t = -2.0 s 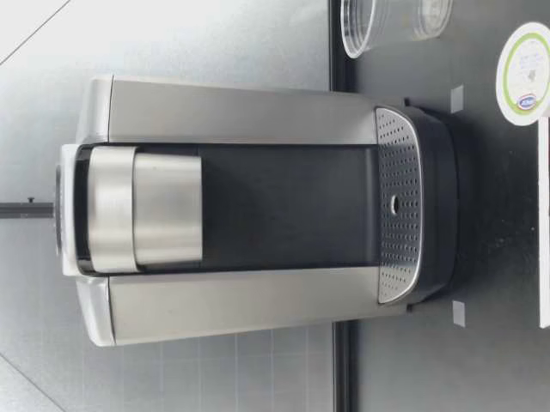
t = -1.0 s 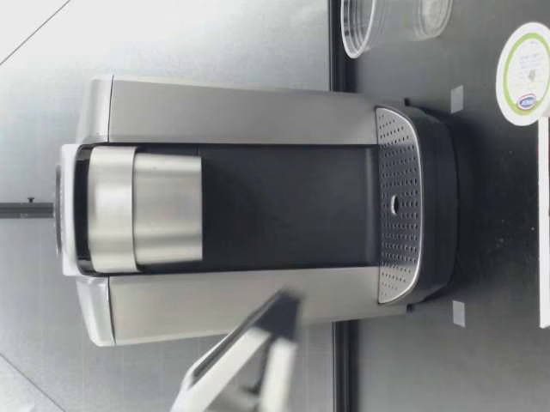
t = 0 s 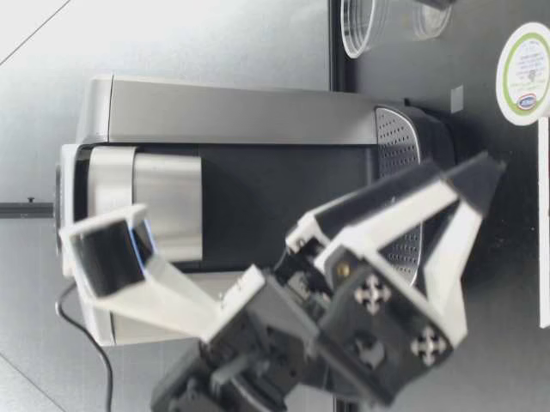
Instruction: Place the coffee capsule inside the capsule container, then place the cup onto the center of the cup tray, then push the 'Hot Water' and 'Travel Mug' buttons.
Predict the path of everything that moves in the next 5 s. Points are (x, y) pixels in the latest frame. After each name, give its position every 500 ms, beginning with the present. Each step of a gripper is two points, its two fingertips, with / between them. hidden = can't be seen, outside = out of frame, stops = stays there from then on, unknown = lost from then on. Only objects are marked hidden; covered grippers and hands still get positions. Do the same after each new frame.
white coffee capsule: (529, 75) (529, 75) (529, 75) (530, 76) (531, 79) (531, 79) (508, 106) (452, 158) (401, 185) stops
silver coffee machine lid: (97, 209) (97, 209) (97, 209) (97, 209) (97, 209) (97, 209) (97, 209) (97, 209) (97, 209) (96, 209) (73, 209)
left gripper: (498, 160)/(436, 163) (522, 118)/(453, 127) (548, 95)/(480, 109) (548, 76)/(496, 94) (548, 61)/(517, 76) (548, 59)/(534, 69) (521, 90)/(497, 97) (456, 149)/(422, 147) (400, 178)/(370, 172) stops
right gripper: (452, 2)/(443, 9) (493, 5)/(481, 16) (513, 11)/(497, 26) (520, 18)/(504, 32) (525, 30)/(511, 40) (503, 30)/(488, 41) (337, 55)/(331, 60) (136, 117)/(145, 115) (125, 181)/(135, 179) (97, 188)/(106, 185) (18, 190)/(20, 187)

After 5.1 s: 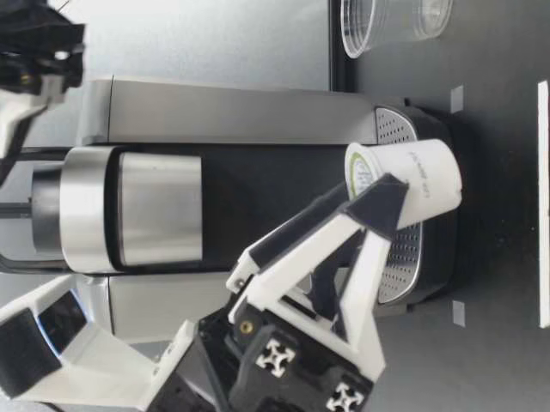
white coffee capsule: (402, 185) (367, 184) (352, 179) (58, 179) (11, 204) (27, 213) (49, 212) (68, 214) (69, 214) (74, 214) (74, 214)
silver coffee machine lid: (67, 209) (39, 209) (26, 209) stops
left gripper: (402, 179)/(370, 173) (362, 176)/(333, 173) (344, 172)/(316, 168) (31, 182)/(13, 185) (3, 207)/(0, 202) (20, 217)/(4, 208) (55, 216)/(25, 208) (83, 219)/(45, 206) (77, 214)/(31, 204) (48, 230)/(19, 223) (30, 240)/(18, 239)
right gripper: (0, 191)/(0, 187) (0, 176)/(0, 173) (0, 189)/(0, 186) outside outside outside outside outside outside outside outside

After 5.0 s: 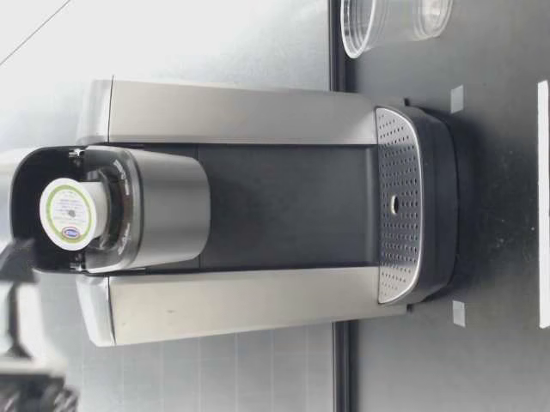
white coffee capsule: (74, 214) (76, 214) (92, 209) (92, 209) hidden hidden hidden hidden hidden hidden hidden
silver coffee machine lid: (26, 209) (26, 209) (26, 209) (26, 209) (42, 209) (58, 209) (74, 209) (83, 209) (92, 209) stops
left gripper: (30, 240)/(18, 239) (46, 195)/(35, 191) (69, 198)/(58, 194) (72, 256)/(59, 252) (93, 272)/(79, 269) (113, 288)/(98, 285) (133, 305)/(118, 301) (133, 305)/(117, 301) (132, 305)/(117, 301) (144, 302)/(128, 299) (162, 298)/(148, 295)
right gripper: outside outside outside outside outside outside (0, 163)/(0, 161) (7, 149)/(13, 148) (14, 134)/(25, 134) outside outside

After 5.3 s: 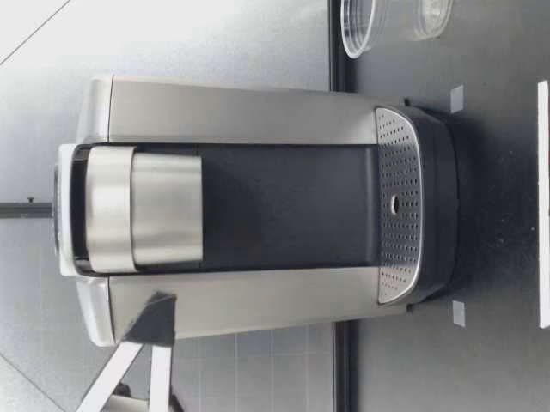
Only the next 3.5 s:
clear plastic cup: (394, 13) (394, 13) (394, 13) (392, 11) (325, 60) (333, 165) (340, 186) (344, 198)
left gripper: (174, 296)/(159, 293) (175, 295)/(161, 292) (175, 295)/(161, 292) (180, 297)/(165, 294) (179, 297)/(164, 294) (182, 299)/(168, 295) (189, 301)/(174, 298) (193, 303)/(178, 300)
right gripper: outside outside outside outside (291, 5)/(299, 1) (301, 115)/(309, 110) (308, 139)/(318, 132) (313, 154)/(323, 146)

